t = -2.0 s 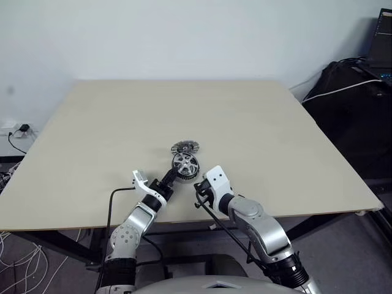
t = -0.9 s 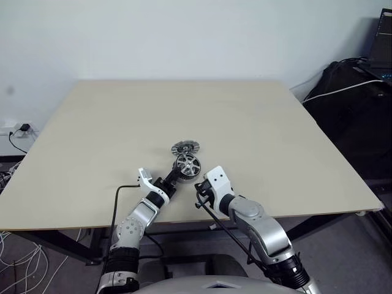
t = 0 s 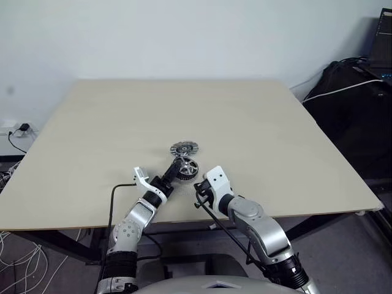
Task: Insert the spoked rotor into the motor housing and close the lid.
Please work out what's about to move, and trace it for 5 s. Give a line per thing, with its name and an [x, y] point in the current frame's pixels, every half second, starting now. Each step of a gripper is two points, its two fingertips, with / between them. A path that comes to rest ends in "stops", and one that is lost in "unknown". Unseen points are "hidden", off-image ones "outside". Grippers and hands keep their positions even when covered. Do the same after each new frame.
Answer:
spoked rotor: [186, 168] [179, 171] [181, 171] [178, 173] stops
gray motor housing: [185, 170] [179, 173] [181, 173] [178, 175] stops
left gripper: [180, 160]/[179, 167] [173, 163]/[173, 169] [183, 165]/[182, 171] [173, 165]/[173, 170] [165, 170]/[171, 174] [153, 179]/[162, 181] [157, 181]/[159, 183] [159, 183]/[162, 184] [162, 184]/[164, 186] stops
right gripper: [205, 181]/[208, 178] [204, 181]/[208, 178] [204, 181]/[208, 178] [204, 181]/[208, 178] [202, 181]/[206, 177] [194, 178]/[198, 174] [185, 175]/[189, 171] stops

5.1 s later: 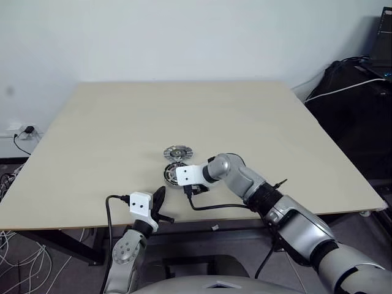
spoked rotor: [178, 173] [186, 170] [196, 166] hidden [211, 180] [202, 181] [191, 182] stops
gray motor housing: [178, 175] [185, 172] [194, 168] [205, 171] [209, 180] [200, 182] [191, 183] stops
round gray motor lid: [178, 153] [191, 154] [207, 155] [221, 162] [226, 170] [224, 171] hidden [200, 165] [200, 165] [203, 166] [206, 167]
right gripper: [183, 176]/[187, 171] [188, 174]/[192, 169] [195, 171]/[198, 165] [205, 175]/[209, 169] [208, 183]/[212, 177] [203, 185]/[207, 179] [196, 186]/[200, 181] stops

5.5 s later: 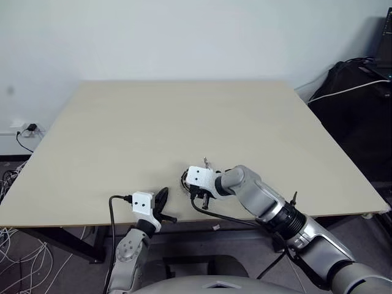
round gray motor lid: [208, 168] [206, 168] [206, 168] [208, 170] [208, 171] [205, 171] [197, 176] [193, 181] stops
left gripper: [167, 187]/[168, 189] [167, 187]/[168, 189] [167, 187]/[168, 189] [166, 187]/[168, 189] [167, 190]/[169, 192] [170, 193]/[172, 195] stops
right gripper: [195, 189]/[197, 183] [191, 195]/[193, 185] [185, 209]/[186, 194] [198, 175]/[202, 164] [215, 146]/[221, 141] [214, 170]/[218, 166] [197, 175]/[201, 172] [189, 178]/[192, 175] [184, 179]/[188, 171] [182, 188]/[194, 168] [183, 187]/[194, 168]

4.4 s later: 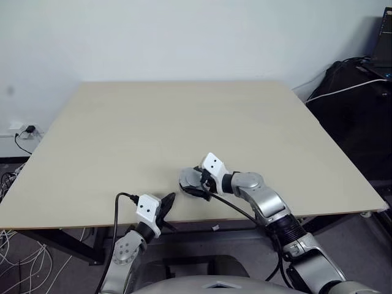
left gripper: [173, 192]/[175, 194] [172, 193]/[174, 195] [171, 194]/[173, 196] [170, 195]/[171, 197] [170, 194]/[171, 196] [170, 194]/[172, 196] [170, 194]/[172, 196] [170, 194]/[172, 196] [171, 195]/[172, 197] [173, 191]/[174, 193] [178, 173]/[179, 176]

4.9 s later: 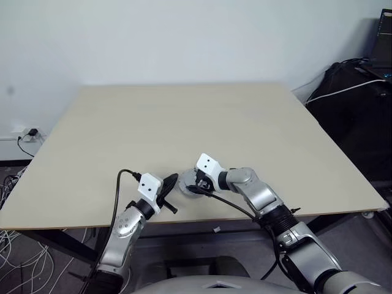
left gripper: [177, 173]/[178, 176] [179, 173]/[181, 176] [184, 178]/[184, 180] stops
right gripper: [186, 187]/[195, 170] [186, 187]/[195, 170] [186, 187]/[195, 170] [186, 187]/[195, 170] [184, 188]/[194, 170] [183, 189]/[194, 170] [183, 184]/[192, 164] [208, 181]/[222, 165] [205, 181]/[210, 175] [202, 181]/[204, 179] [196, 181]/[198, 179]

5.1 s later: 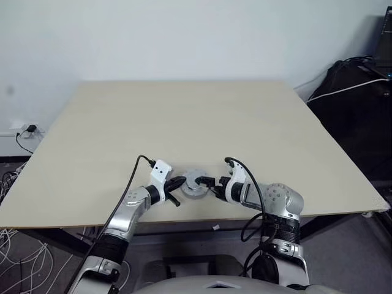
gray motor housing: [195, 185] [193, 185] [192, 187] [192, 186] [189, 184] [189, 186] [186, 186] [188, 186] [186, 176] [179, 169] [170, 170]
round gray motor lid: [195, 181] [193, 181] [192, 183] [192, 182] [189, 181] [189, 182] [186, 183] [188, 182] [186, 172] [179, 165] [169, 165]
left gripper: [186, 177]/[186, 179] [183, 176]/[184, 179] [183, 176]/[183, 178] [183, 176]/[183, 178] [179, 174]/[180, 176] [181, 174]/[181, 176] [180, 170]/[181, 173] [167, 171]/[169, 174] [158, 189]/[160, 191] [156, 184]/[158, 185] [157, 179]/[159, 181]
right gripper: [195, 181]/[197, 179] [199, 185]/[192, 177] [198, 189]/[189, 181] [199, 186]/[190, 178] [197, 187]/[192, 179] [197, 189]/[192, 182] [196, 189]/[190, 182] [196, 187]/[191, 180] [195, 180]/[189, 172] [190, 174]/[184, 165] [182, 174]/[175, 165]

